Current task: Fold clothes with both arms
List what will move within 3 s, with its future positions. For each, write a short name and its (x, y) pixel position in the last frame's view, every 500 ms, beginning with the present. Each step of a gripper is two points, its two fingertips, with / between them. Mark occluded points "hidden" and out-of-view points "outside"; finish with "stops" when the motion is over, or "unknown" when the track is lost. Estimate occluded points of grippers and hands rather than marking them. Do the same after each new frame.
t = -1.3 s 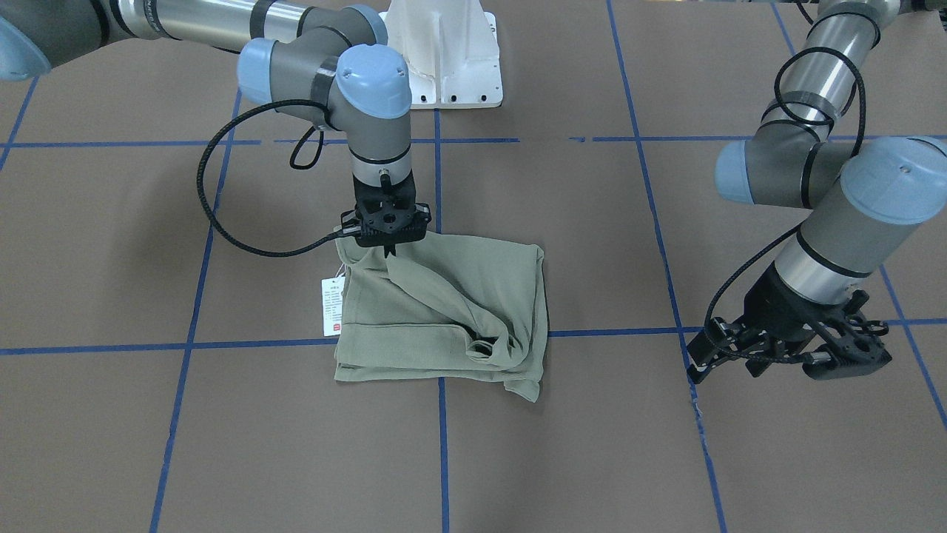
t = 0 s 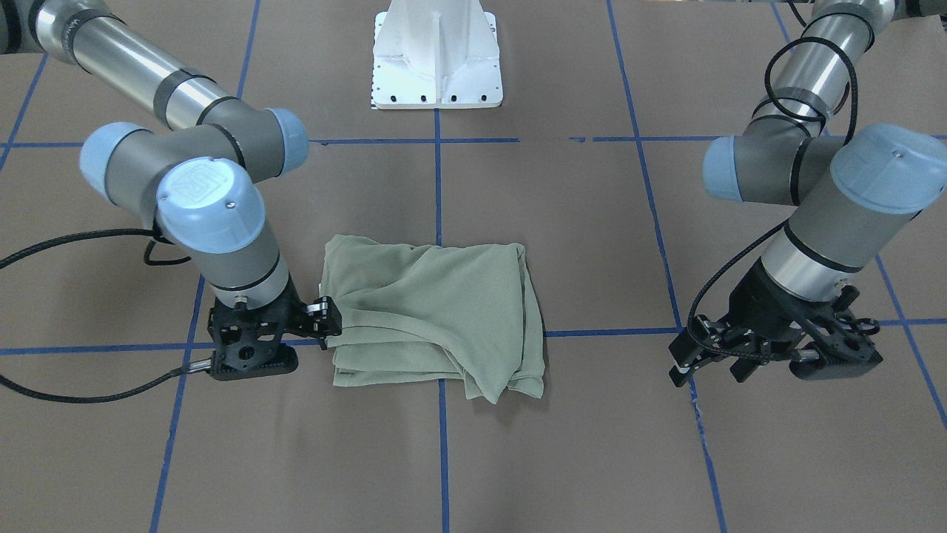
robot's left gripper: (733, 377)/(676, 379) (840, 357)/(772, 342) outside outside outside outside outside
robot's right gripper: (320, 345)/(255, 352) (129, 324)/(55, 334) outside outside outside outside outside

